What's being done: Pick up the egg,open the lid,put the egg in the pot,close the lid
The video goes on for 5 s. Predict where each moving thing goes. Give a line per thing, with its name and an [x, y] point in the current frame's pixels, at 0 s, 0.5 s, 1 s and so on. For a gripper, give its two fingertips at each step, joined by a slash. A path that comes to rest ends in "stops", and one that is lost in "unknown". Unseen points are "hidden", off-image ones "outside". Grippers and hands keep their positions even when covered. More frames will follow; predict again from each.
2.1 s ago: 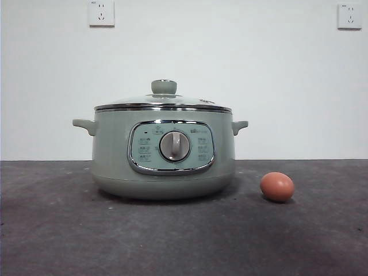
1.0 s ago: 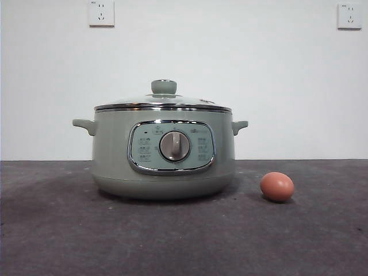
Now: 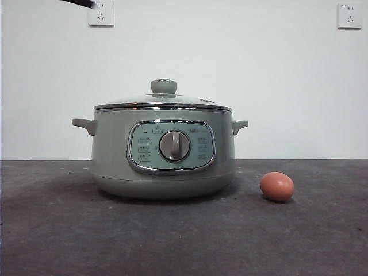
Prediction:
glass pot lid with knob: [163, 100] [163, 100] [163, 100] [163, 100] [162, 94] [136, 39] hidden hidden hidden hidden hidden
brown egg: [277, 187] [277, 187] [277, 187] [277, 187] [277, 187] [277, 187] [277, 187] [277, 187] [282, 187] [287, 90] [199, 64]
left gripper: [95, 7]/[118, 0] [136, 75]/[168, 62] [149, 96]/[184, 86] [153, 93]/[177, 88] [151, 83]/[175, 79] [127, 22]/[152, 17] outside outside outside outside outside
right gripper: outside outside outside outside outside [292, 76]/[341, 100] [257, 160]/[304, 169] [256, 189]/[300, 192] [266, 193]/[297, 193] [270, 95]/[304, 94] [185, 67]/[211, 72]

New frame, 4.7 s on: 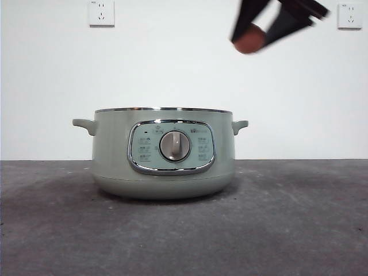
glass pot lid with knob: hidden hidden hidden hidden hidden hidden [132, 35] [158, 84] [162, 96] [163, 100] [163, 100]
brown egg: [249, 39] [169, 80] hidden hidden hidden hidden hidden hidden hidden hidden hidden
left gripper: outside outside outside outside outside outside [133, 33]/[162, 28] [148, 71]/[173, 66] [152, 86]/[176, 82] [153, 92]/[177, 89] [152, 82]/[176, 77]
right gripper: [233, 42]/[264, 47] [156, 83]/[180, 88] [156, 117]/[181, 122] [156, 141]/[182, 146] [153, 73]/[181, 81] outside outside outside outside outside outside

